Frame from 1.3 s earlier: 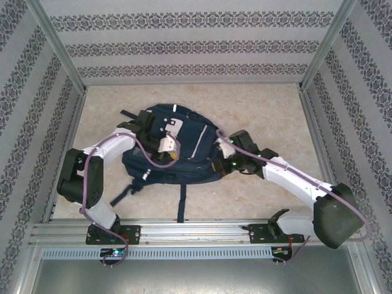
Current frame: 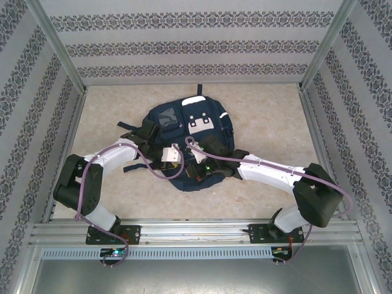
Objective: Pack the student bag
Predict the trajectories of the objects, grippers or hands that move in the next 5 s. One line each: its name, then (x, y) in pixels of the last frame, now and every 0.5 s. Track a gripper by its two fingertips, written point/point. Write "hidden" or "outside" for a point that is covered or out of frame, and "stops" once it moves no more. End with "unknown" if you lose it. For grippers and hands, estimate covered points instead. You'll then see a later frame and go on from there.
navy blue backpack: (189, 142) (190, 143) (192, 144) (189, 142) (199, 142) (202, 142) (201, 143) (198, 143) (193, 144) (189, 144) (189, 144)
left gripper: (176, 167)/(178, 164) (177, 166)/(179, 163) (176, 164)/(178, 161) (167, 156)/(169, 153) (169, 167)/(171, 165) (176, 170)/(179, 160) (179, 164)/(183, 151) (180, 161)/(181, 154) (180, 157)/(176, 138) (178, 154)/(170, 127) (163, 152)/(159, 134)
right gripper: (190, 176)/(187, 169) (188, 174)/(185, 167) (199, 170)/(197, 162) (210, 168)/(208, 161) (196, 171)/(193, 164) (190, 171)/(188, 164) (190, 173)/(187, 165) (197, 169)/(195, 161) (214, 158)/(213, 150) (230, 149)/(230, 140) (239, 148)/(239, 138)

